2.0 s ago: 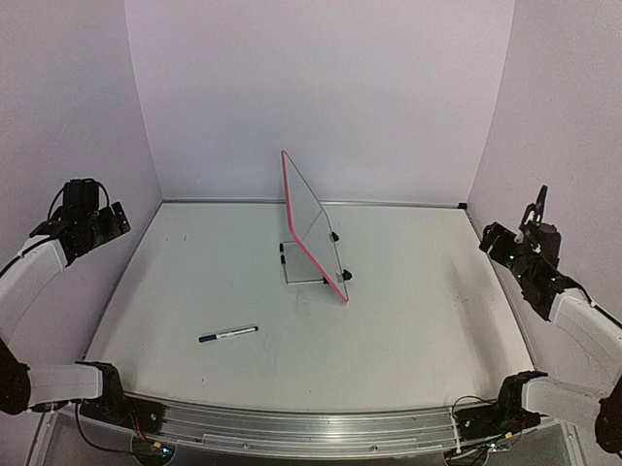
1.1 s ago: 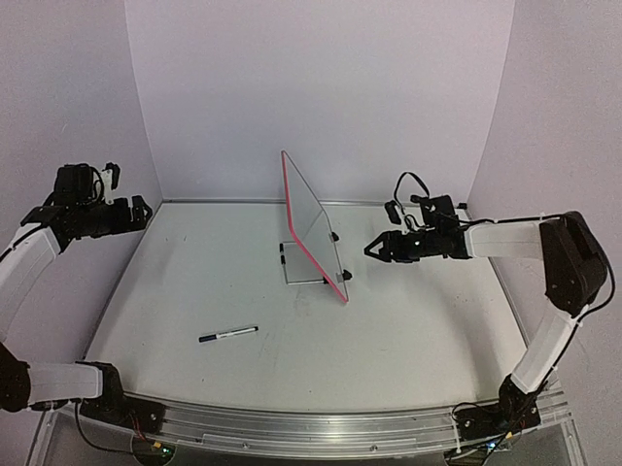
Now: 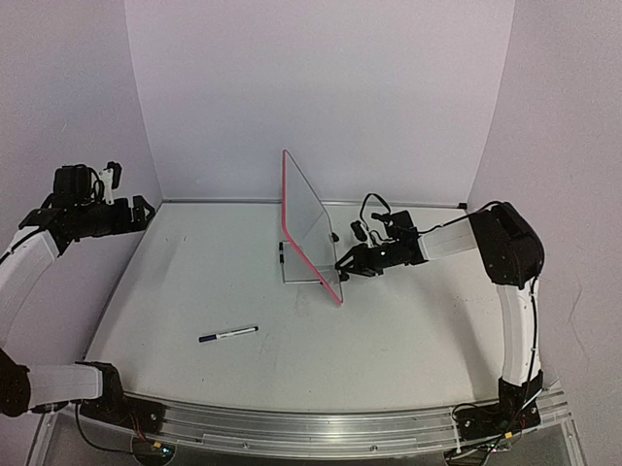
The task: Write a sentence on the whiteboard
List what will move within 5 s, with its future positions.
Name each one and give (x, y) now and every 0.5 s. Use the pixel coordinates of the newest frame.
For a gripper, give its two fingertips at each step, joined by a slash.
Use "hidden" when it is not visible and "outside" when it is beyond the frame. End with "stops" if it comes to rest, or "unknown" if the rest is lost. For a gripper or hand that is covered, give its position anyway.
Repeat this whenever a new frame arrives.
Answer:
red-framed whiteboard: (309, 229) (300, 232) (290, 234) (290, 234) (290, 234) (290, 234) (305, 238) (317, 242) stops
right gripper: (335, 268)/(337, 264) (319, 288)/(320, 283) (302, 308)/(303, 302) (299, 305)/(301, 299) (295, 306)/(298, 300) (294, 304)/(297, 298) (276, 310)/(283, 301) (261, 313)/(271, 302) (266, 327)/(272, 314) (250, 339)/(252, 325) (230, 341)/(229, 330)

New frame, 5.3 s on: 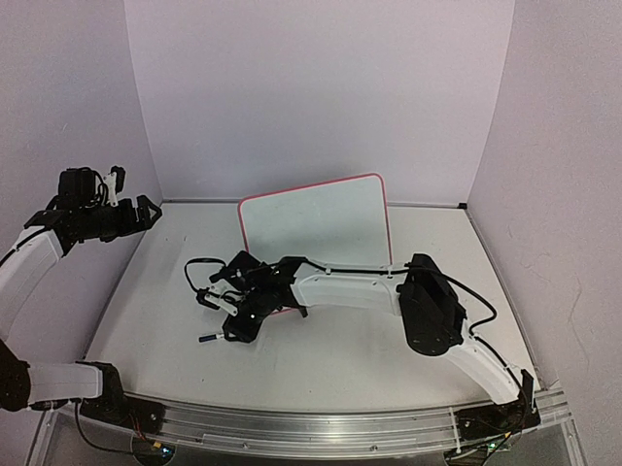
white marker pen: (231, 333) (230, 337) (236, 331) (254, 313) (264, 289) (264, 278) (265, 277) (265, 277) (267, 239) (273, 216) (282, 218)
dark marker cap: (207, 339) (206, 340) (214, 326) (232, 306) (242, 281) (242, 268) (242, 268) (243, 267) (238, 234) (242, 213) (252, 215)
left gripper: (162, 213)/(157, 210) (162, 213)/(157, 210) (172, 226)/(168, 222) (200, 254)/(206, 245) (225, 272)/(235, 261) (234, 274)/(240, 266) (240, 272)/(243, 266) (246, 273)/(248, 268) (243, 237)/(244, 234) (248, 215)/(248, 211) (258, 217)/(258, 213)
right gripper: (225, 340)/(224, 330) (226, 341)/(225, 334) (236, 334)/(237, 329) (255, 317)/(256, 312) (264, 293)/(266, 288) (263, 282)/(265, 277) (261, 285)/(268, 274) (256, 291)/(275, 269) (271, 245)/(279, 234) (277, 214)/(278, 209) (273, 215)/(274, 210)

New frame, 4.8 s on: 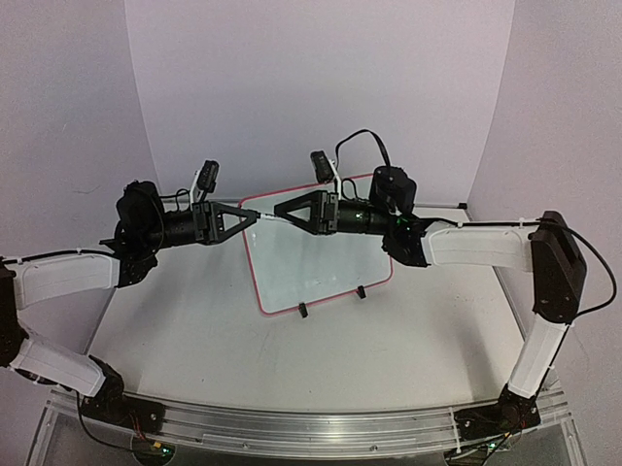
white marker pen: (281, 218) (285, 218) (285, 217) (284, 216) (284, 216) (284, 217) (284, 221) (285, 225) (286, 226) (300, 227) (318, 221)
dark marker cap: (251, 215) (255, 215) (255, 214) (254, 212) (254, 212) (254, 213) (253, 217) (253, 221) (253, 221) (223, 199) (208, 220)
left gripper: (257, 217)/(257, 213) (259, 217)/(259, 213) (260, 216)/(260, 213) (260, 214)/(260, 210) (259, 214)/(259, 210) (259, 214)/(259, 210) (258, 217)/(257, 212) (257, 219)/(256, 214) (257, 219)/(256, 214) (226, 197)/(224, 193) (211, 218)/(209, 214)
right gripper: (274, 213)/(275, 208) (272, 218)/(272, 214) (273, 218)/(273, 215) (273, 217)/(273, 213) (273, 216)/(273, 212) (274, 218)/(274, 214) (273, 223)/(273, 219) (272, 227)/(272, 223) (273, 227)/(273, 223) (294, 228)/(295, 224) (314, 224)/(315, 220)

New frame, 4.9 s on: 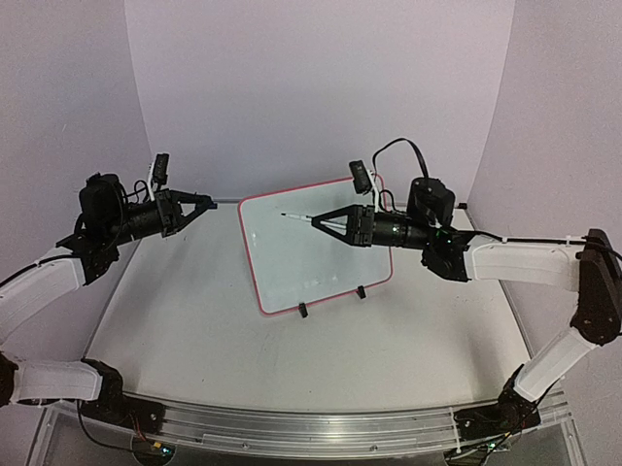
white marker pen: (315, 220) (331, 222) (335, 230) (344, 232) (346, 233) (325, 229) (303, 225) (295, 222) (291, 221) stops
dark marker cap: (209, 205) (204, 277) (215, 298) (220, 297) (223, 292) stops
left gripper: (212, 203)/(210, 199) (207, 276)/(207, 272) (217, 297)/(219, 293) (209, 288)/(223, 280) (194, 241)/(216, 233) (224, 227)/(237, 221) (243, 226)/(244, 221) stops
right gripper: (311, 223)/(312, 219) (326, 224)/(327, 220) (328, 232)/(329, 228) (336, 233)/(337, 229) (338, 234)/(339, 230) (318, 231)/(319, 227) (296, 227)/(297, 224) (288, 224)/(289, 220) (283, 222)/(284, 218) (280, 220)/(281, 217) (278, 219)/(279, 215)

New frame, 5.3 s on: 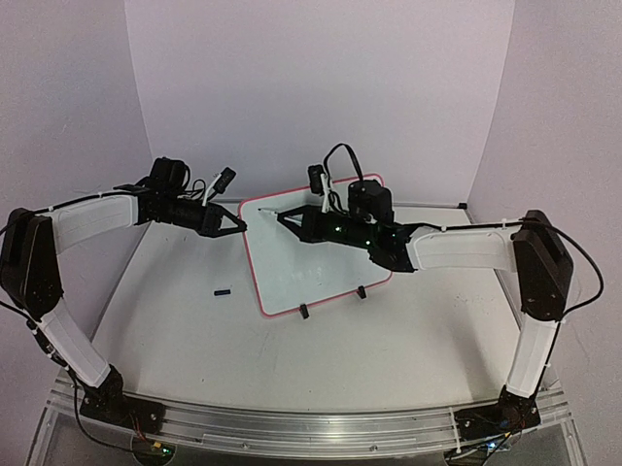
white marker pen: (286, 217) (283, 216) (279, 221) (284, 235) (283, 237) (281, 239) (281, 240) (282, 241) (286, 241) (291, 234) (295, 226)
right gripper: (277, 218)/(278, 215) (275, 217)/(276, 214) (270, 223)/(271, 219) (275, 236)/(276, 232) (274, 238)/(275, 235) (273, 241)/(274, 237) (272, 242)/(273, 238) (273, 243)/(274, 239) (277, 242)/(278, 238) (282, 236)/(283, 232) (287, 228)/(288, 224)

